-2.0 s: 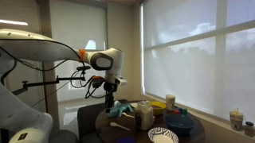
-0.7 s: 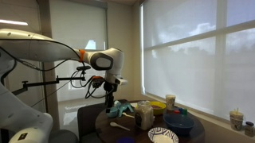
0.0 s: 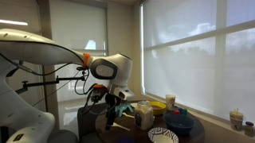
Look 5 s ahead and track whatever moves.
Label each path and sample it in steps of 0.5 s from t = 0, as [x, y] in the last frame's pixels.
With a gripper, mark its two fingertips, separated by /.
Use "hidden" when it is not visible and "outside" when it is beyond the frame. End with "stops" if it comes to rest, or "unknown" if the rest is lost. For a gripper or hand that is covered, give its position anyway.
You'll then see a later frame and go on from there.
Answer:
gripper: [107, 129]/[108, 118] outside/[110, 131] outside/[111, 134] outside/[112, 135] outside/[114, 139] outside/[117, 138] outside/[122, 138] outside/[121, 139] outside/[121, 141] stops

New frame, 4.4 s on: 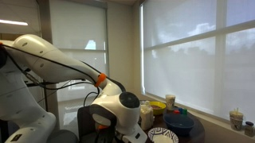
dark blue cup: hidden hidden hidden hidden hidden hidden hidden hidden [128, 140] [129, 136] [132, 134]
gripper: outside/[121, 141] outside/[122, 141] outside/[123, 141] outside/[123, 140] outside/[123, 141] outside outside outside/[126, 139] [128, 137]/[127, 133] [129, 132]/[127, 129] [132, 130]/[129, 129]

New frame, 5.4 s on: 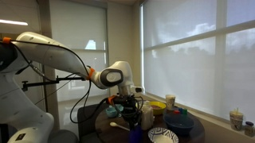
dark blue cup: [135, 135] [136, 138] [136, 141] stops
gripper: [136, 130]/[133, 130] [131, 135]/[128, 134] [126, 135]/[125, 135] [128, 128]/[122, 124] [128, 128]/[122, 124] [129, 126]/[123, 119] [124, 129]/[122, 121] [124, 130]/[124, 121] [125, 129]/[125, 120] [122, 128]/[122, 120] [121, 127]/[122, 122]

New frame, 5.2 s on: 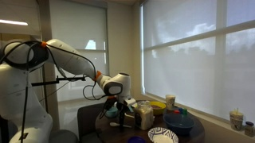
white plastic spoon: [120, 125] [120, 125] [121, 124] [121, 124] [123, 119] [126, 115] [132, 109] [141, 100] [147, 98] [150, 98] [151, 99]
gripper: [121, 127]/[122, 123] [122, 126]/[122, 124] [123, 125]/[123, 124] [123, 125]/[123, 124] [125, 120]/[125, 119] [129, 115]/[130, 114] [131, 112]/[132, 111] [142, 99]/[142, 98] [152, 99]/[152, 98] stops

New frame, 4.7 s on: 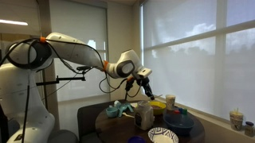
white plastic spoon: [152, 99] [151, 100] [150, 101] [150, 101] [149, 103] [149, 104] [150, 103] [152, 103] [152, 100] [148, 101] [143, 103]
gripper: [153, 99]/[153, 98] [154, 99]/[154, 98] [152, 100]/[152, 100] [151, 102]/[150, 101] [151, 103]/[150, 103] [150, 104]/[151, 103] [151, 104]/[152, 103] [152, 104]/[153, 103] [153, 101]/[154, 101] [150, 100]/[151, 99] [145, 102]/[146, 101]

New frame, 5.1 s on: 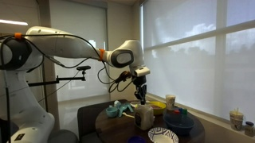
white plastic spoon: [142, 103] [139, 115] [142, 125] [147, 132] [150, 131] [150, 128] [150, 125] [151, 125] [149, 124] [149, 125] [151, 124]
gripper: [143, 105]/[144, 103] [140, 116]/[140, 114] [143, 129]/[144, 127] [150, 133]/[150, 131] [152, 132]/[152, 130] [152, 130]/[152, 128] [152, 125]/[152, 124] [153, 125]/[152, 123] [151, 124]/[151, 123] [151, 125]/[150, 123] [154, 124]/[153, 123]

